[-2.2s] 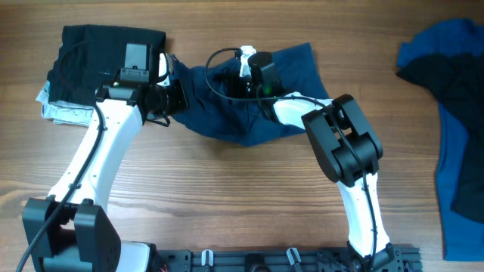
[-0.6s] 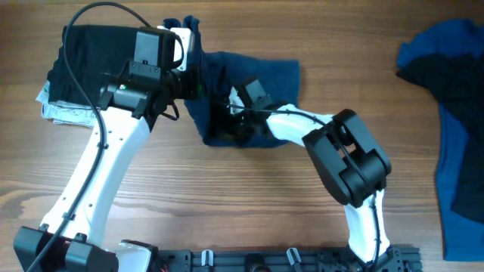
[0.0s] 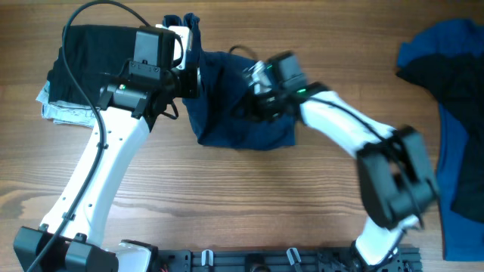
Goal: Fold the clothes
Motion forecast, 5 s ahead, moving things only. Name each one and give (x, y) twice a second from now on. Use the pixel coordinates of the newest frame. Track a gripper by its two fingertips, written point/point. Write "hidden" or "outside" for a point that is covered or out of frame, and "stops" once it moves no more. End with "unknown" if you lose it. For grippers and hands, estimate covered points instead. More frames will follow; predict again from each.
navy blue shorts: (238, 97) (246, 97) (257, 97) (263, 97) (266, 100) (268, 102) stops
robot's left gripper: (190, 72)/(190, 72) (212, 79)/(213, 79) (246, 93)/(246, 93) (266, 95)/(266, 95) (282, 103)/(282, 103) (289, 102)/(292, 103) (290, 102)/(291, 102) (235, 57)/(236, 57) (239, 69)/(239, 69) (235, 33)/(237, 33) (222, 85)/(224, 85)
robot's right gripper: (231, 113)/(232, 113) (300, 104)/(301, 104) (337, 103)/(337, 103) (326, 110)/(327, 110) (324, 119)/(324, 119) (323, 119)/(324, 119) (323, 119)/(324, 119) (317, 101)/(317, 101) (304, 134)/(304, 134) (312, 108)/(313, 108) (302, 56)/(305, 55)

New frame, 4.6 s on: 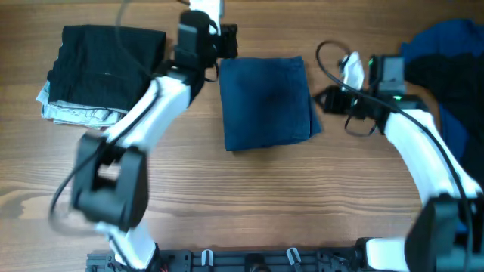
navy blue shorts: (269, 103) (269, 103) (269, 103) (269, 103) (269, 103) (269, 102) (269, 102) (269, 102) (269, 102) (261, 103) (229, 103)
robot's left gripper: (231, 25)/(235, 25) (224, 89)/(226, 89) (236, 117)/(236, 117) (238, 101)/(239, 101) (227, 52)/(231, 51) (228, 65)/(231, 65) (224, 54)/(225, 53) (271, 76)/(272, 76) (278, 120)/(280, 119) (246, 138)/(249, 138) (180, 91)/(182, 90)
robot's right gripper: (315, 93)/(316, 93) (297, 55)/(300, 55) (288, 71)/(289, 71) (290, 60)/(290, 60) (301, 104)/(302, 104) (305, 128)/(305, 128) (311, 131)/(311, 131) (368, 95)/(398, 112) (373, 96)/(403, 115) stops

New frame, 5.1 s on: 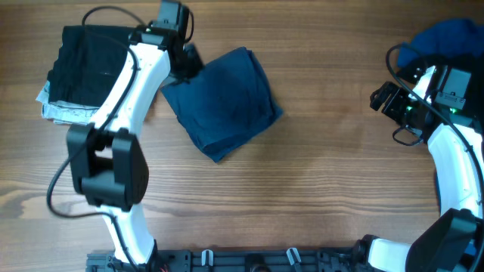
navy blue shorts: (223, 103) (223, 103) (217, 103) (210, 104) (207, 104) (222, 100) (231, 102) stops
robot's left gripper: (189, 73)/(193, 72) (245, 111)/(246, 110) (217, 139)/(221, 138) (179, 119)/(179, 119) (233, 61)/(233, 61) (265, 94)/(265, 94) (278, 150)/(278, 150) (254, 89)/(254, 89) (212, 111)/(232, 99) (200, 132)/(229, 114) (200, 143)/(226, 123)

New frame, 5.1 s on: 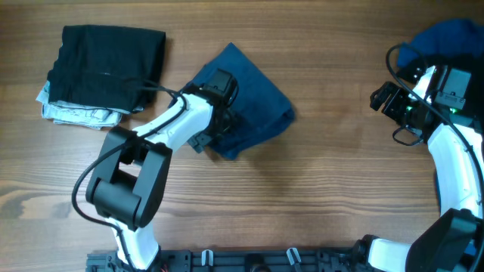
navy blue shorts: (234, 102) (232, 103) (231, 102) (231, 101) (229, 90) (224, 88) (225, 96) (227, 101) stops
robot's left gripper: (200, 144)/(226, 123) (203, 140)/(220, 125) (213, 132)/(214, 131) (213, 130)/(214, 130) (217, 99)/(218, 99) (211, 87)/(212, 87) (205, 123)/(206, 123) (184, 124)/(209, 110) (183, 130)/(209, 113) (188, 131)/(211, 116) (200, 122)/(204, 119)

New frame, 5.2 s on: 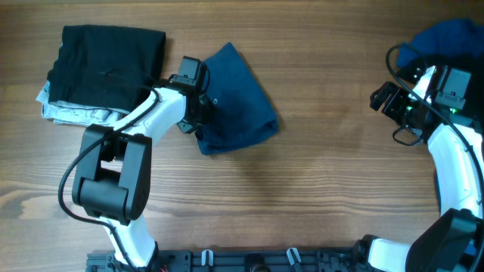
navy blue shorts: (228, 100) (227, 94) (190, 58) (129, 48) (94, 61) (88, 69) (88, 71) stops
robot's left gripper: (202, 120)/(203, 120) (200, 100)/(201, 100) (185, 56)/(186, 56) (128, 35)/(129, 34) (75, 49)/(75, 48) (71, 87)/(89, 61) (62, 104)/(84, 70) (69, 85)/(69, 85) (85, 92)/(85, 92) (106, 99)/(106, 99) (110, 69)/(110, 69)

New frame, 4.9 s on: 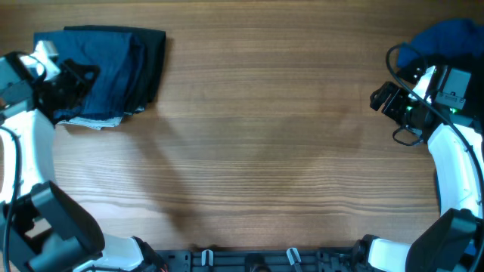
robot's left gripper: (101, 70)/(101, 70) (133, 81)/(133, 81) (99, 56)/(99, 56) (51, 101)/(51, 101) (57, 98)/(57, 98) (121, 57)/(124, 53) (130, 67)/(150, 41) stops
robot's right gripper: (373, 96)/(403, 115) (373, 96)/(403, 115) (373, 96)/(403, 115) (373, 96)/(403, 115) (373, 96)/(403, 115) (373, 96)/(403, 115) (373, 96)/(403, 115) (373, 96)/(403, 115) (382, 87)/(414, 106) (375, 104)/(422, 103) (356, 142)/(400, 134)

